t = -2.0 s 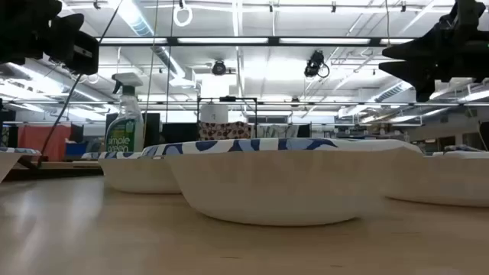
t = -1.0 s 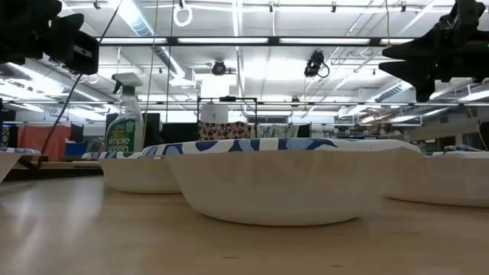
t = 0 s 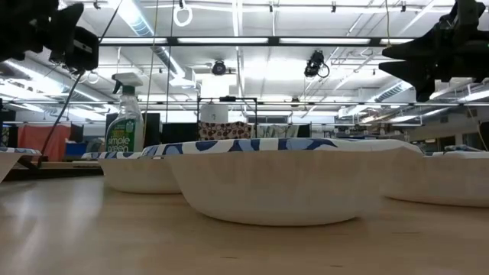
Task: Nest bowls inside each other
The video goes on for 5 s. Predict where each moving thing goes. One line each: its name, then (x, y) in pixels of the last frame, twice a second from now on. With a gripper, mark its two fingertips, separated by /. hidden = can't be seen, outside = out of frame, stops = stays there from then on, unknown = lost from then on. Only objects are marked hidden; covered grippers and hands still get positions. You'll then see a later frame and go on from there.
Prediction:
blue-patterned paper bowl: (154, 173) (154, 173) (154, 173) (154, 173) (154, 173) (154, 173) (154, 173) (149, 173) (128, 172) stops
robot's left gripper: (78, 4)/outside outside (118, 18)/(110, 7) (137, 57)/(133, 47) (150, 66)/(149, 57) (154, 81)/(154, 71) (152, 84)/(151, 75) (148, 74)/(145, 62) (148, 74)/(145, 61) (146, 76)/(143, 64) (148, 72)/(144, 60)
robot's right gripper: (381, 55)/(378, 67) (387, 25)/(383, 40) (376, 48)/(375, 61) (353, 62)/(354, 71) (323, 85)/(324, 90) (296, 116)/(301, 117) (254, 129)/(257, 127) (227, 146)/(238, 153) (224, 154)/(241, 164) (200, 145)/(224, 172) (191, 147)/(212, 176)

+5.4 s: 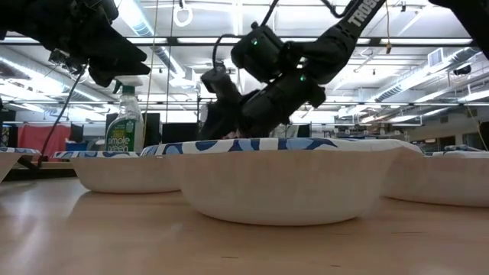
blue-patterned paper bowl: (128, 172) (118, 168) (117, 167) (109, 166) (137, 150) (176, 145) (202, 173) (204, 171) (195, 166) (181, 149) (129, 75)
blue-patterned paper bowl: (282, 181) (289, 181) (314, 182) (314, 182) (315, 182) (317, 182) (317, 182) (319, 182) (330, 183) (338, 183) (338, 183)
robot's left gripper: (149, 70)/(145, 58) (148, 70)/(145, 57) (152, 19)/(146, 5) (150, 8)/outside (150, 5)/outside (147, 11)/outside (147, 13)/outside (147, 14)/(142, 2) (147, 15)/(141, 3) (145, 11)/outside outside
robot's right gripper: (188, 163)/(205, 183) (187, 163)/(196, 176) (176, 134)/(181, 146) (181, 129)/(184, 138) (199, 142)/(202, 154) (207, 144)/(219, 172) (226, 137)/(239, 152) (248, 168)/(259, 177) (246, 171)/(250, 174) (214, 140)/(217, 146) (166, 79)/(168, 87)

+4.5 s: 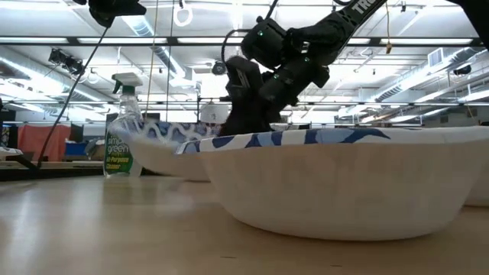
blue-patterned paper bowl: (181, 149) (129, 75) (60, 49) (37, 94) (13, 140) (4, 158) stops
robot's left gripper: (145, 11)/outside outside outside outside outside outside (142, 23)/(138, 12) (135, 43)/(129, 31) (138, 86)/(136, 77) (141, 85)/(141, 76) (144, 79)/(142, 69)
robot's right gripper: (214, 140)/(217, 146) (166, 79)/(168, 87) (57, 49)/(62, 60) outside outside/(22, 125) (75, 114)/(98, 131) (167, 116)/(176, 120) (216, 113)/(222, 114) (247, 143)/(255, 141) (250, 146)/(263, 154) (237, 163)/(254, 173)

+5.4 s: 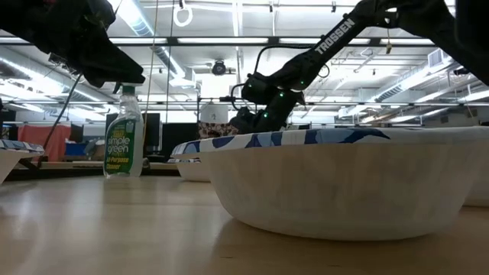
blue-patterned paper bowl: (212, 170) (215, 169) (209, 171) (213, 171) (215, 170) (215, 170) (213, 168) (196, 163) (151, 111) (92, 28) (39, 31)
robot's left gripper: (144, 80)/(142, 71) (146, 47)/(141, 35) (145, 28)/(140, 15) (144, 31)/(139, 19) (143, 34)/(138, 20) (145, 37)/(142, 24) (145, 38)/(141, 25) (145, 38)/(141, 26) (144, 22)/(140, 9) outside outside
robot's right gripper: (236, 166)/(247, 170) (238, 166)/(242, 168) (228, 155)/(232, 159) (226, 119)/(229, 124) (236, 130)/(240, 133) (243, 163)/(255, 164) (244, 172)/(250, 172) (226, 163)/(228, 165) (193, 121)/(195, 124) (119, 46)/(122, 53) (73, 43)/(77, 50)

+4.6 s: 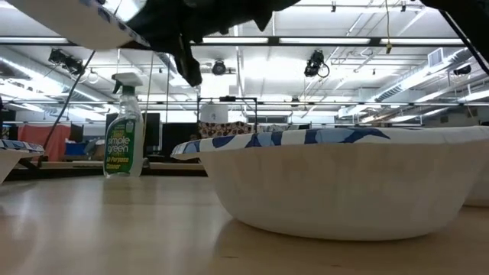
blue-patterned paper bowl: (80, 11) (28, 36) (9, 91) (7, 117) (6, 115) (6, 115) (6, 121) (5, 136) (4, 151) stops
robot's left gripper: outside outside outside outside outside (88, 33)/(59, 11) (80, 77)/(56, 63) (65, 145)/(40, 144) (22, 97)/outside (49, 49)/(9, 31) (63, 24)/(32, 4)
robot's right gripper: (112, 38)/(115, 45) (52, 45)/(57, 52) (30, 102)/(42, 116) (28, 48)/(53, 94) (89, 93)/(109, 118) (182, 125)/(190, 130) (243, 123)/(248, 125) (263, 127)/(269, 133) (268, 115)/(269, 123) (292, 115)/(287, 128) (300, 159)/(289, 165)

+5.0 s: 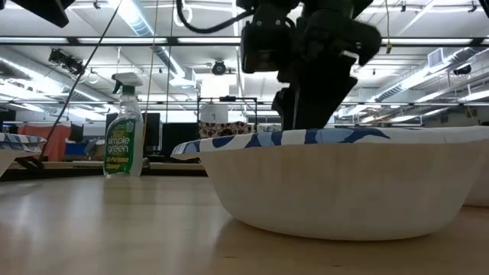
blue-patterned paper bowl: (338, 183) (332, 182) (266, 164) (193, 105) (112, 34) (44, 82) (3, 125) (4, 145) stops
robot's left gripper: (63, 24)/(32, 4) (71, 17)/outside (72, 4)/outside outside outside outside outside outside outside (129, 43)/(112, 31) (150, 53)/(139, 44)
robot's right gripper: (300, 159)/(289, 165) (300, 185)/(292, 186) (261, 165)/(261, 170) (223, 122)/(225, 130) (127, 45)/(130, 55) outside/(1, 68) (5, 71)/(25, 104) (109, 92)/(124, 108) (221, 130)/(226, 130) (315, 143)/(320, 138) (336, 176)/(340, 166)

